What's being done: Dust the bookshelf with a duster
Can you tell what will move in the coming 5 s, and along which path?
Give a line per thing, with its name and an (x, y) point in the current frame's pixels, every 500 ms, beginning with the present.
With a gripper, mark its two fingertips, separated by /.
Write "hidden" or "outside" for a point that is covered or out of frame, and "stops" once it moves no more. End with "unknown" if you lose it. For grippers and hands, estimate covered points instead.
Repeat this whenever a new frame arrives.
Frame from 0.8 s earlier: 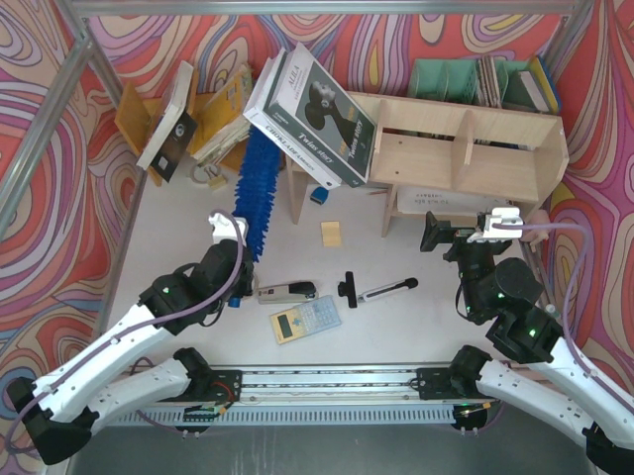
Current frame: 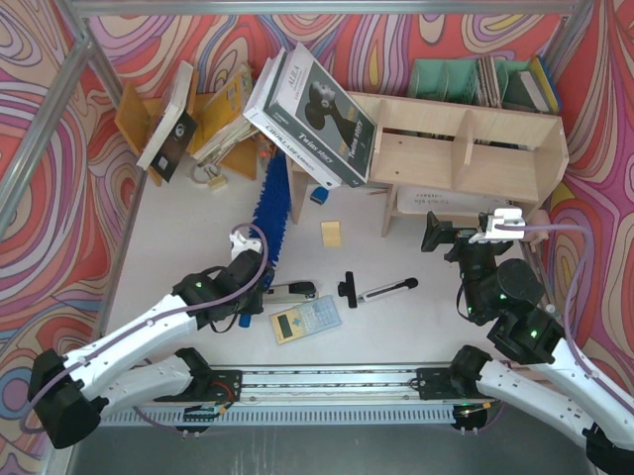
blue microfiber duster: (267, 228) (239, 188) (171, 125) (278, 110) (403, 110) (449, 134) (472, 156) (477, 178) (460, 218) (429, 256) (421, 269)
robot's left gripper: (252, 301)/(261, 301) (241, 267)/(251, 268) (190, 237)/(202, 236) (255, 207)/(267, 212) (336, 214)/(346, 222) (368, 252)/(376, 261) (362, 254)/(371, 263) (307, 226)/(346, 253) (239, 223)/(282, 232) (233, 226)/(277, 230) (233, 231)/(275, 233)
robot's right gripper: (432, 213)/(477, 212) (432, 213)/(477, 212) (431, 210)/(475, 210) (414, 178)/(457, 175) (396, 166)/(433, 149) (402, 147)/(440, 145) (428, 156)/(438, 159) (442, 169)/(448, 173) (445, 202)/(447, 208) (418, 241)/(419, 248) (422, 251)/(422, 260)

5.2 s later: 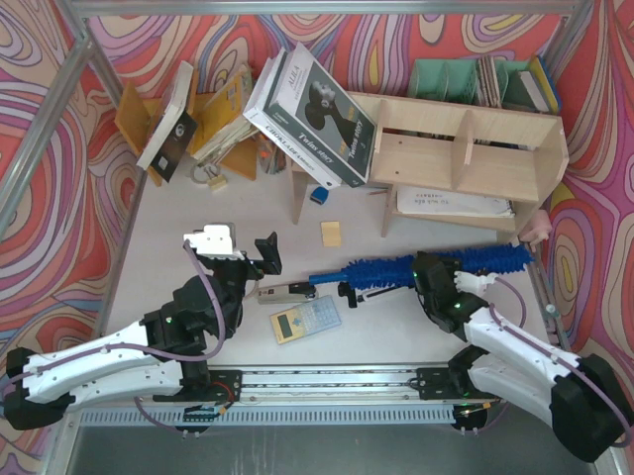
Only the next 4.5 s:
blue microfiber duster: (422, 268) (412, 256) stops
robot's left gripper: (232, 232)/(274, 232) (222, 234)/(264, 231) (200, 228)/(238, 218) (175, 247)/(208, 237) (176, 245)/(209, 236) stops
robot's right gripper: (420, 253)/(420, 265) (421, 243)/(421, 274) (417, 231)/(442, 251) (416, 231)/(450, 238) (419, 233)/(453, 239) (417, 234)/(451, 239) (420, 228)/(453, 232) (417, 231)/(450, 233) (414, 229)/(446, 230) (413, 227)/(445, 228)

